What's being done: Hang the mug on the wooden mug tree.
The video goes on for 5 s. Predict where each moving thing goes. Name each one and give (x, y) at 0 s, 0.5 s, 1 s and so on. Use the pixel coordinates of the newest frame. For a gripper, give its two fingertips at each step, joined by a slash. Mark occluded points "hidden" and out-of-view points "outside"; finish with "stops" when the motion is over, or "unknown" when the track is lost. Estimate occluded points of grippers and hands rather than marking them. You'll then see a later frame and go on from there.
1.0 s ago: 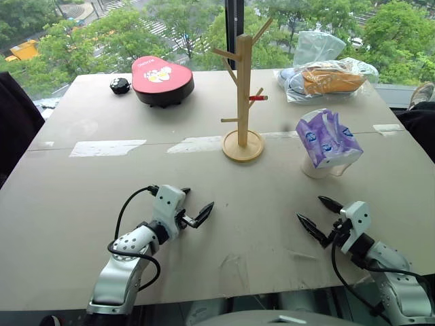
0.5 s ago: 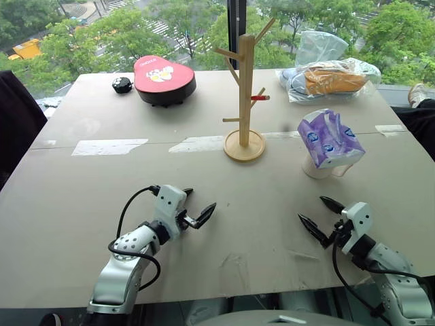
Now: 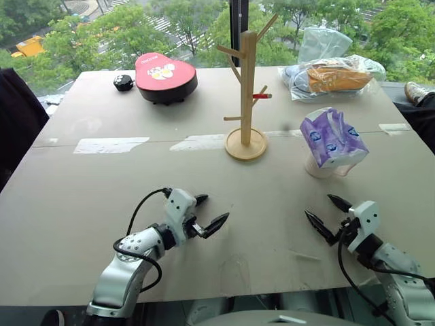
purple tissue pack: (331, 138) (331, 138) (334, 137) (332, 139) (338, 141) (336, 141) (333, 142) (337, 138) (346, 130) (364, 121) (402, 167)
left gripper: (208, 196)/(229, 213) (243, 168)/(260, 197) (244, 162)/(262, 192) (247, 153)/(266, 185) (266, 148)/(285, 183) (270, 153)/(287, 189) (263, 153)/(281, 187) (262, 152)/(280, 185) (261, 149)/(280, 183) (264, 145)/(282, 180) (275, 150)/(290, 189)
right gripper: (304, 211)/(327, 194) (356, 164)/(382, 155) (348, 141)/(355, 141) (355, 145)/(360, 140) (406, 138)/(406, 130) (365, 156)/(383, 150) (327, 148)/(352, 133) (330, 139)/(350, 127) (347, 125)/(361, 117) (374, 111)/(383, 109) (415, 154)/(421, 153)

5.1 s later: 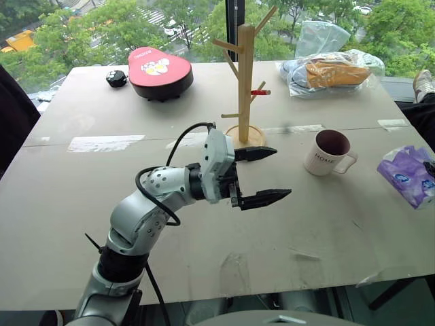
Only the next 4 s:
purple tissue pack: (410, 177) (412, 186) (411, 188) (407, 188) (402, 187) stops
pale pink HOME mug: (329, 153) (329, 153) (327, 153) (321, 153) (316, 153) (291, 125) (270, 115) (262, 117) (254, 118)
left gripper: (277, 151)/(292, 191) (276, 156)/(288, 195) (270, 154)/(284, 190) (261, 146)/(278, 179) (251, 139)/(273, 167) (219, 127)/(247, 145) (196, 129)/(227, 141) (196, 155)/(224, 168) (196, 181)/(222, 195)
right gripper: (423, 162)/(428, 162) (379, 168)/(396, 168) (339, 165)/(362, 165) (331, 162)/(346, 158) (324, 158)/(330, 151) (292, 110)/(296, 104) (268, 94)/(271, 87) (287, 127)/(293, 113) (306, 160)/(315, 139)

